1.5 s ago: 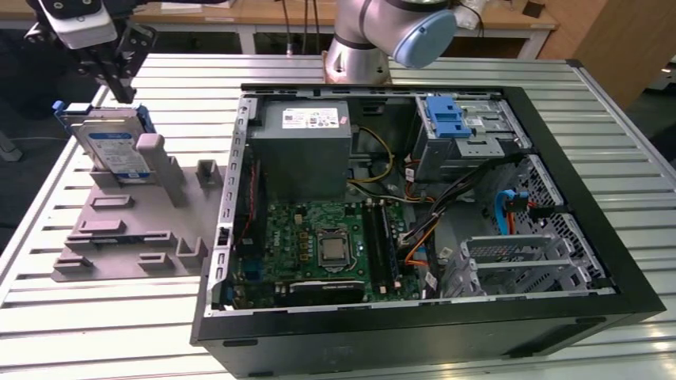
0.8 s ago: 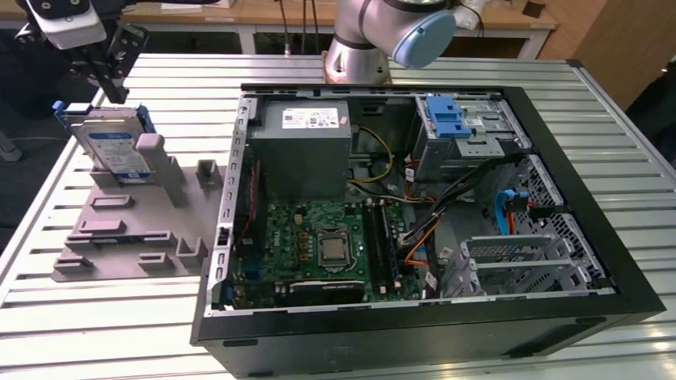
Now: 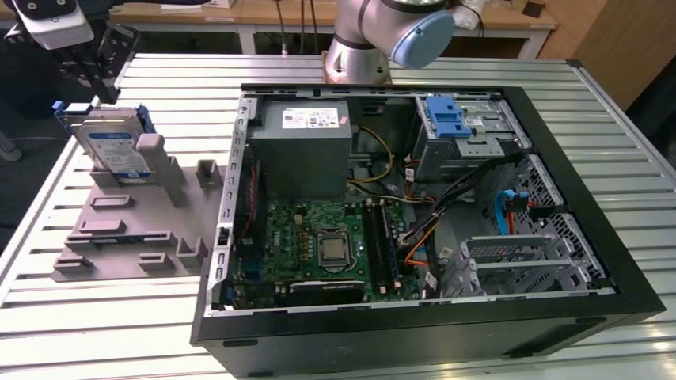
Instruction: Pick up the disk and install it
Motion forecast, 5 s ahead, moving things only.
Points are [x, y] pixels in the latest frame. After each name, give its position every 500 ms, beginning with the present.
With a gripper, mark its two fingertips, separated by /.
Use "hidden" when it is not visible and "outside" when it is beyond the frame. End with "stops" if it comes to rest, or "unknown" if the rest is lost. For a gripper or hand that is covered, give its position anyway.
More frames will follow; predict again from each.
gripper: [115, 99]/[114, 99] [110, 98]/[109, 98] [102, 98]/[102, 98] [95, 98]/[94, 98] [88, 97]/[88, 97] [82, 97]/[82, 97] [77, 97]/[76, 97] stops

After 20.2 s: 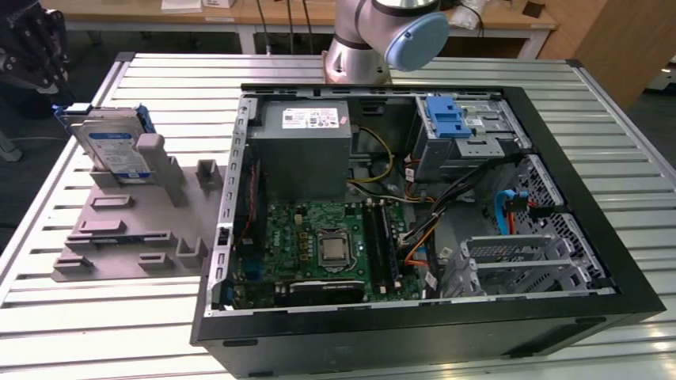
gripper: [69, 103]/[69, 103] [73, 98]/[66, 108] [77, 90]/[64, 110] [82, 86]/[64, 112] [83, 90]/[66, 115] [86, 95]/[69, 121] [88, 99]/[72, 124] [89, 103]/[73, 128] [89, 109]/[76, 131] stops

